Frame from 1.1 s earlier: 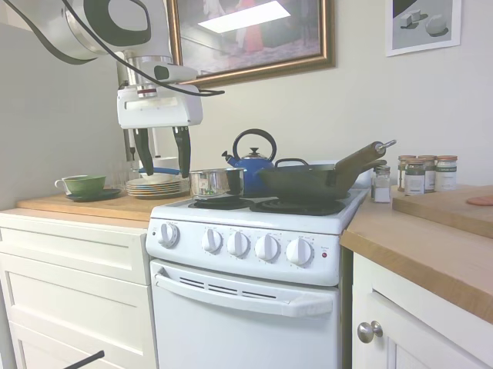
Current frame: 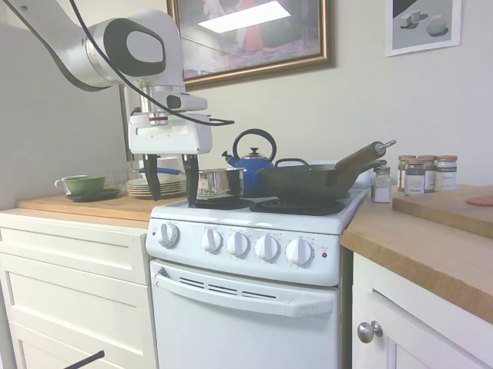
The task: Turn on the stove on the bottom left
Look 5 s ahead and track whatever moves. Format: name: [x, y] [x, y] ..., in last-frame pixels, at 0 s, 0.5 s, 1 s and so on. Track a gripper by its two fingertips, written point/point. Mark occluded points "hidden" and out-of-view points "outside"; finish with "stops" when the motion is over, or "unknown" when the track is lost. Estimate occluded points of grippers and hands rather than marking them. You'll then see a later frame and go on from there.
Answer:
gripper: [190, 200]/[161, 197] [203, 210]/[175, 206] [212, 217]/[184, 213] [211, 220]/[184, 216] [205, 221]/[190, 219] [202, 221]/[195, 220] [203, 223]/[203, 223] [210, 226]/[210, 226] [213, 229]/[213, 229] [211, 231]/[211, 231] [206, 230]/[206, 230]

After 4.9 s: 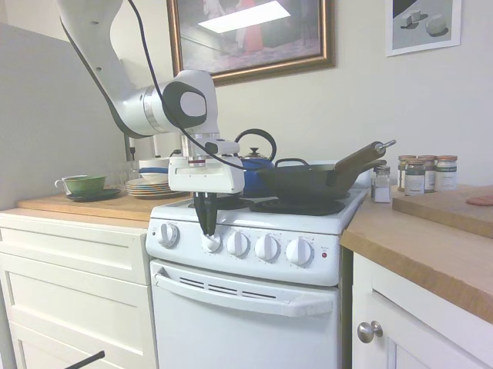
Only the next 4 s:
gripper: [208, 230]/[208, 230] [201, 236]/[201, 236] [200, 243]/[200, 243] [201, 246]/[201, 246] [193, 243]/[193, 243] [180, 231]/[180, 231] [178, 223]/[178, 223] [174, 218]/[174, 218] [178, 221]/[170, 220]

